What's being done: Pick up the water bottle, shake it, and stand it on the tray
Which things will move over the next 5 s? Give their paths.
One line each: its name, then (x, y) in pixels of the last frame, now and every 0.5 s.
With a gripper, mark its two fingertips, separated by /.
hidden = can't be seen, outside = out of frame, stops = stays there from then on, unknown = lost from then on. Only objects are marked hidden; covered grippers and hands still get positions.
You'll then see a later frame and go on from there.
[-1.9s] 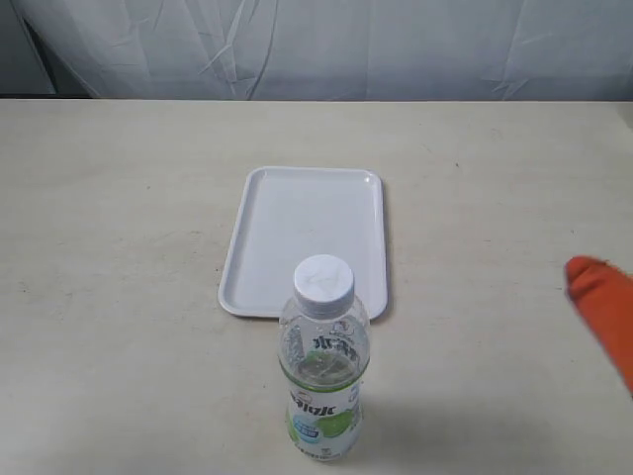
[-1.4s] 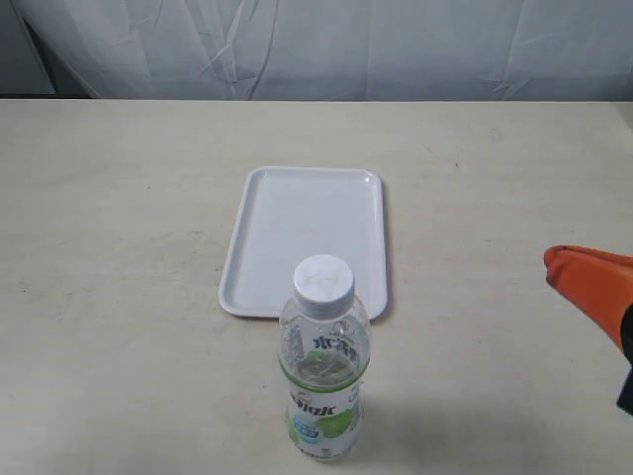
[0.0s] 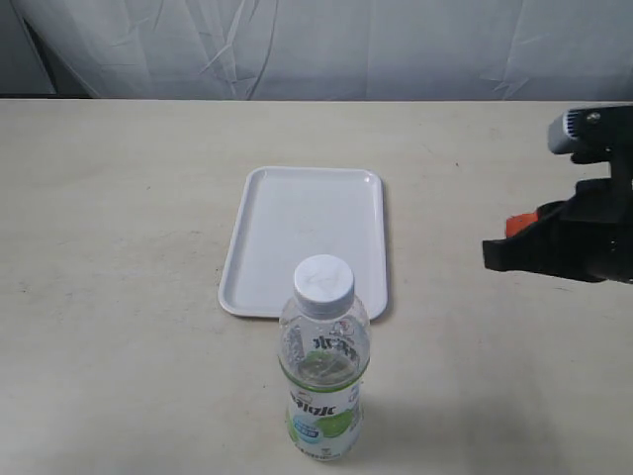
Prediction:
clear water bottle with white cap: (324, 360) (324, 360) (324, 360) (324, 360) (324, 360) (324, 360) (321, 358) (314, 354) (306, 349) (307, 314) (322, 234)
robot's right gripper: (504, 229)/(504, 229) (466, 298)/(466, 298) (440, 400)/(440, 400) (434, 411)/(434, 411) (369, 429)/(439, 357) (328, 425)/(386, 354) (284, 413)/(356, 333) (262, 392)/(345, 318) (257, 376)/(318, 324) (252, 368)/(315, 315) (251, 244)/(322, 197)

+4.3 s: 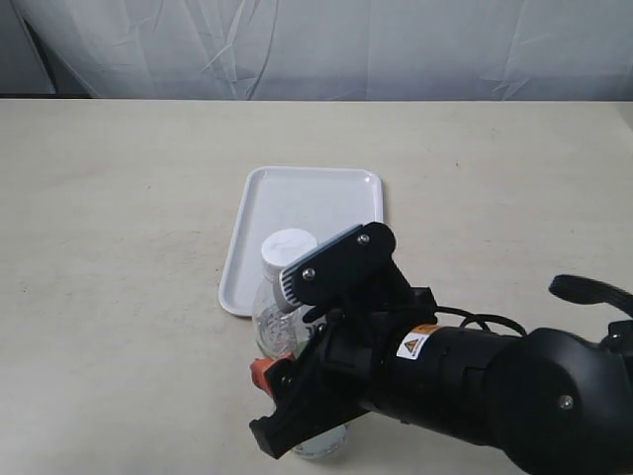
clear water bottle with white cap: (302, 346) (316, 266) (331, 185) (350, 125) (388, 148) (370, 145) (382, 112) (352, 113) (329, 122) (299, 139) (305, 146)
robot's right gripper: (257, 377)/(317, 325) (288, 270)/(358, 233) (291, 157)/(368, 110) (301, 115)/(387, 81) (337, 87)/(432, 58) (339, 127)/(427, 101) (405, 83)/(504, 60) (330, 111)/(414, 77) (295, 143)/(342, 111) (263, 158)/(301, 122) (260, 157)/(302, 133)

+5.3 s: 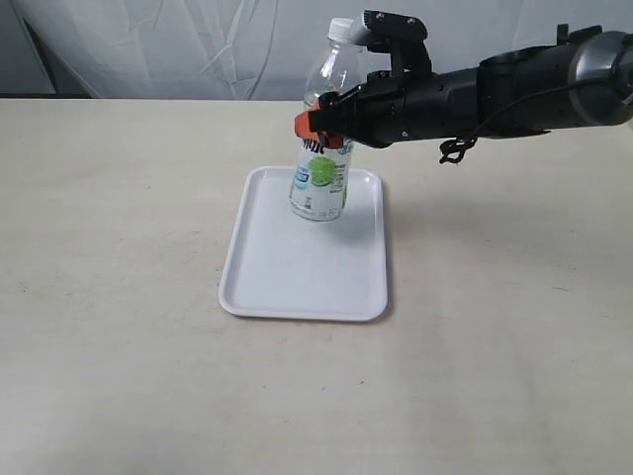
clear water bottle with white cap: (327, 124) (298, 150) (292, 159) (286, 167) stops
robot's right gripper: (296, 126)/(339, 122) (266, 170)/(299, 139) (258, 196)/(289, 164) (260, 191)/(295, 164) (269, 215)/(307, 187) (279, 220)/(315, 191) (300, 243)/(333, 215) (351, 225)/(352, 225) (430, 278)/(430, 277) (553, 452)/(553, 452) (628, 319)/(629, 318)

